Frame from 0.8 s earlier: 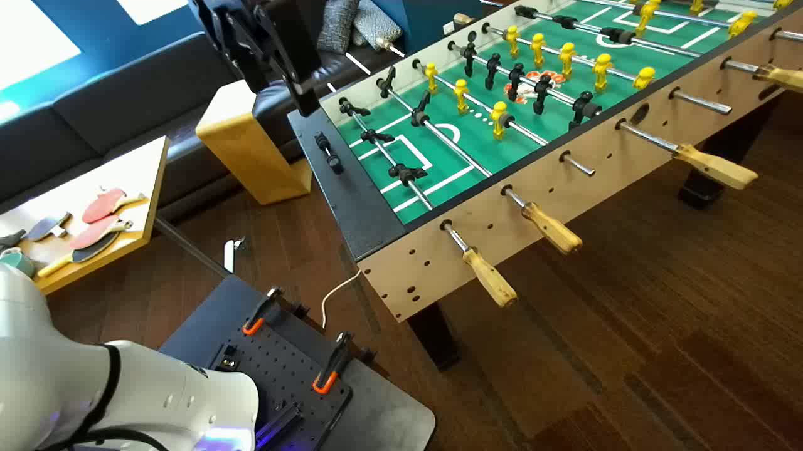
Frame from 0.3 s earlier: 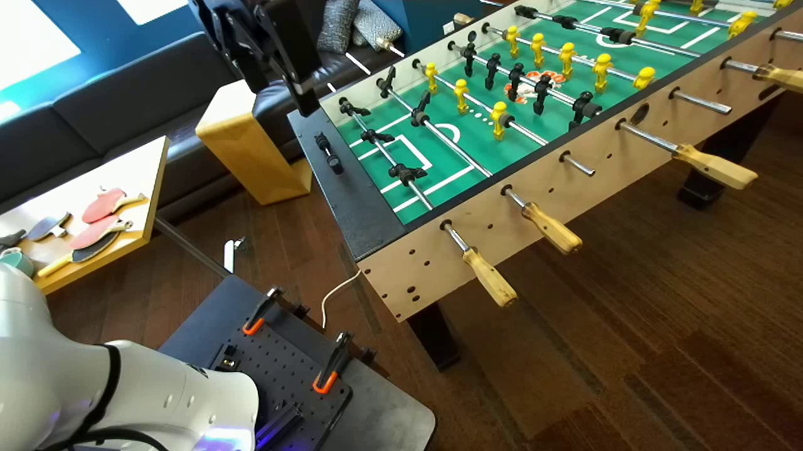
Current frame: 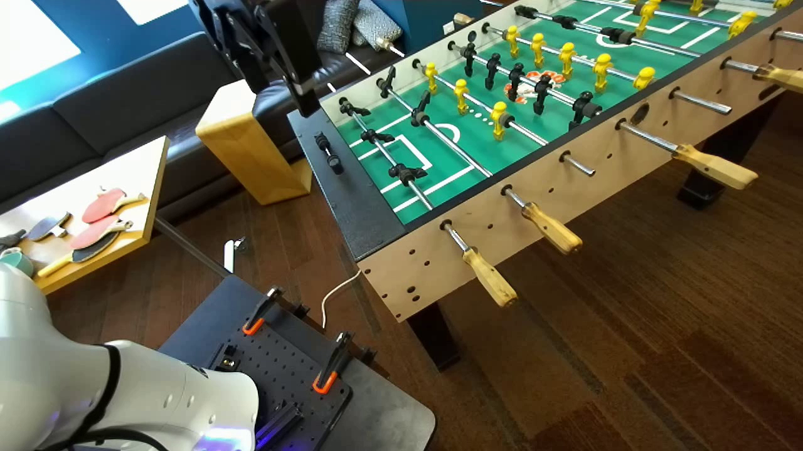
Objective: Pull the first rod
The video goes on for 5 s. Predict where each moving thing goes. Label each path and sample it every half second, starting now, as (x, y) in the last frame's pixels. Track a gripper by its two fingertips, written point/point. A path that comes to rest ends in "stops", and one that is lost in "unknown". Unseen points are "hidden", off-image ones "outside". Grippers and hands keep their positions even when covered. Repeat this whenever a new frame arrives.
gripper: (313, 108)/(265, 89) (369, 130)/(336, 96) (413, 178)/(397, 135) (413, 181)/(399, 137) (411, 210)/(421, 160) (438, 242)/(460, 191) (437, 243)/(462, 193) (449, 254)/(488, 213) (449, 279)/(489, 246) stops

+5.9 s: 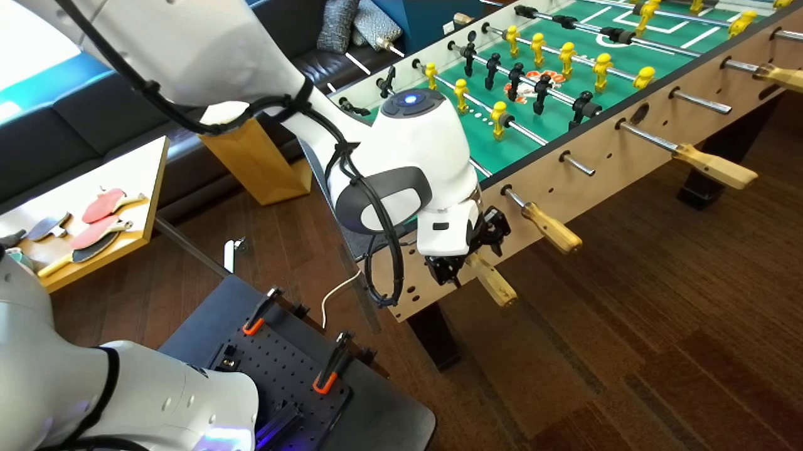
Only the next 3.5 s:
foosball rod with wooden handle: (428, 205) (428, 205) (428, 205) (428, 206) (438, 217) (451, 232) (463, 247) (472, 257)
gripper: (460, 283)/(497, 253) (465, 282)/(501, 254) (470, 279)/(496, 259) (476, 275)/(489, 265) (486, 288)/(500, 278) (508, 316)/(523, 305) (528, 341)/(545, 330) (525, 349)/(567, 317)

